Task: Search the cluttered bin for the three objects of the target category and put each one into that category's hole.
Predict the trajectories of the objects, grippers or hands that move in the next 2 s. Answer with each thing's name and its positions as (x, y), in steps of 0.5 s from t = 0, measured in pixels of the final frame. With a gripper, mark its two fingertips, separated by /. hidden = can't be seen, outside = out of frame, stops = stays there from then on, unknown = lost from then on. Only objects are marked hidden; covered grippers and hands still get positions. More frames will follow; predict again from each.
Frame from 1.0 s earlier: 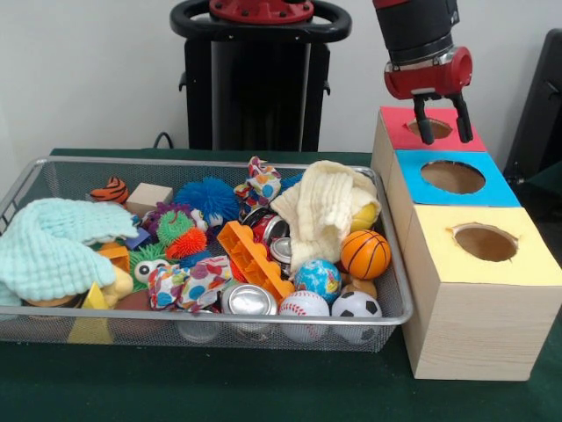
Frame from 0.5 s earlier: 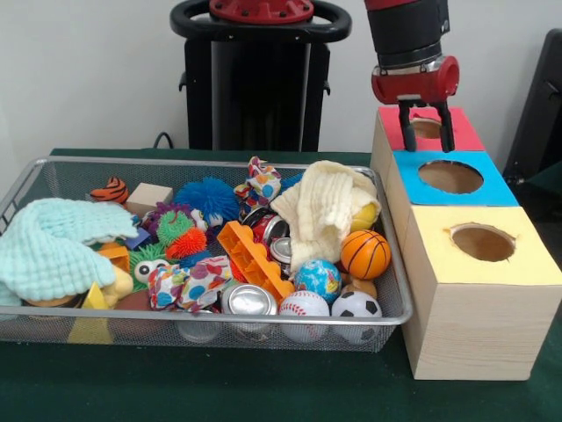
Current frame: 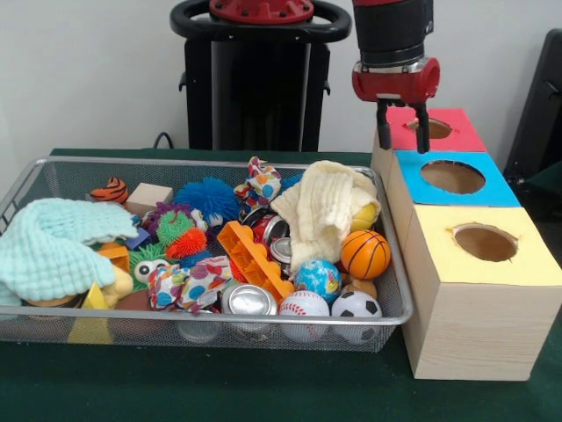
gripper: (414, 149)/(387, 147) (387, 153)/(360, 149) (376, 159)/(348, 155) (368, 159)/(341, 155) (368, 159)/(340, 155)

